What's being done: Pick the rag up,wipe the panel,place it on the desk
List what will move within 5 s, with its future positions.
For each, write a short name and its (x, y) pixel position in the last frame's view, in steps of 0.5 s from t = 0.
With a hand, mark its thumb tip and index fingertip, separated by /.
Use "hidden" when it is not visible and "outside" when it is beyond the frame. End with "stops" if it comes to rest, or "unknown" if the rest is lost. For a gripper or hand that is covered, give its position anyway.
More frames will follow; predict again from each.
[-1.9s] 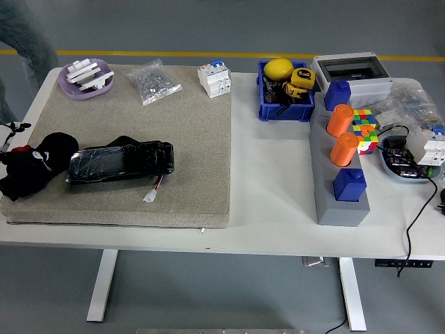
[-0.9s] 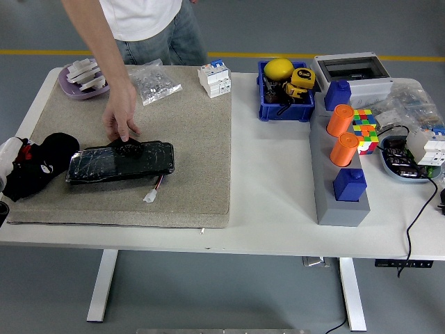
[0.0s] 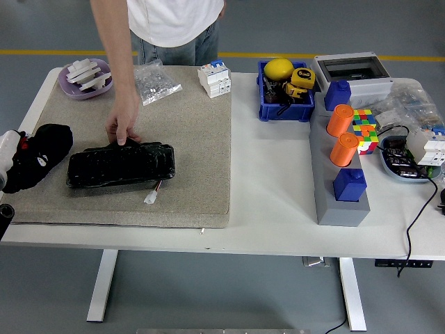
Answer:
black and red rag: (39, 158) (46, 157) (64, 161) (90, 161) (121, 159) (148, 165) (155, 165) (125, 159) (90, 157) (68, 160) (77, 158)
black and white robot hand: (52, 158)/(38, 143) (59, 157)/(44, 141) (78, 161)/(62, 145) (104, 162)/(91, 145) (136, 162)/(127, 143) (163, 171)/(155, 150) (170, 171)/(162, 149) (137, 162)/(128, 142) (104, 159)/(91, 140) (83, 160)/(70, 142) (90, 158)/(76, 140)

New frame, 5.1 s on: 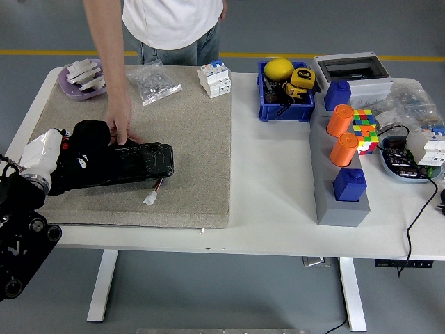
black and red rag: (81, 157) (119, 159) (145, 161) (157, 163) (136, 160) (111, 158) (83, 159) (85, 157) (113, 154) (143, 157) (154, 157)
black and white robot hand: (93, 158)/(79, 139) (131, 162)/(123, 142) (159, 166)/(152, 145) (171, 168)/(165, 147) (149, 164)/(140, 143) (120, 160)/(110, 139) (94, 160)/(82, 141) (96, 158)/(84, 138) (125, 156)/(114, 136) (156, 160)/(148, 139) (168, 161)/(160, 140)

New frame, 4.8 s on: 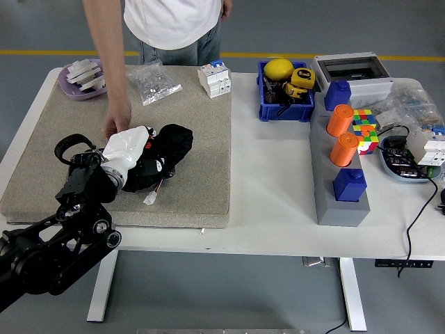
black and red rag: (157, 157) (150, 157) (129, 155) (102, 154) (71, 154) (49, 157) (42, 163) (38, 168) (35, 169) stops
black and white robot hand: (170, 161)/(163, 141) (164, 160)/(156, 140) (143, 158)/(133, 137) (114, 155)/(103, 136) (84, 154)/(70, 137) (62, 156)/(47, 140) (55, 161)/(39, 145) (53, 167)/(37, 150) (51, 168)/(32, 143) (51, 125)/(22, 100) (54, 96)/(20, 74)
human hand on the left: (122, 144)/(142, 142) (122, 144)/(142, 142) (122, 144)/(142, 142) (121, 144)/(143, 141) (121, 144)/(144, 140) (121, 144)/(144, 139) (127, 89)/(142, 93) outside (15, 33)/(8, 39) outside outside
human hand on the right: (223, 15)/(222, 21) (223, 17)/(222, 22) (222, 18)/(222, 24) (222, 19)/(222, 25) (223, 19)/(222, 25) (224, 18)/(223, 23) (224, 20)/(226, 25) (197, 36)/(207, 41) outside outside outside

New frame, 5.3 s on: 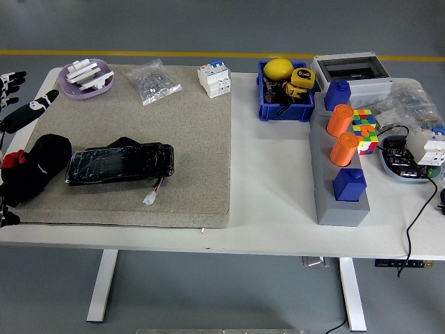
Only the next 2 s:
black and white robot hand: (58, 91)/(26, 73) (59, 90)/(30, 76) (63, 93)/(37, 79) (59, 94)/(36, 81) (57, 95)/(34, 81)

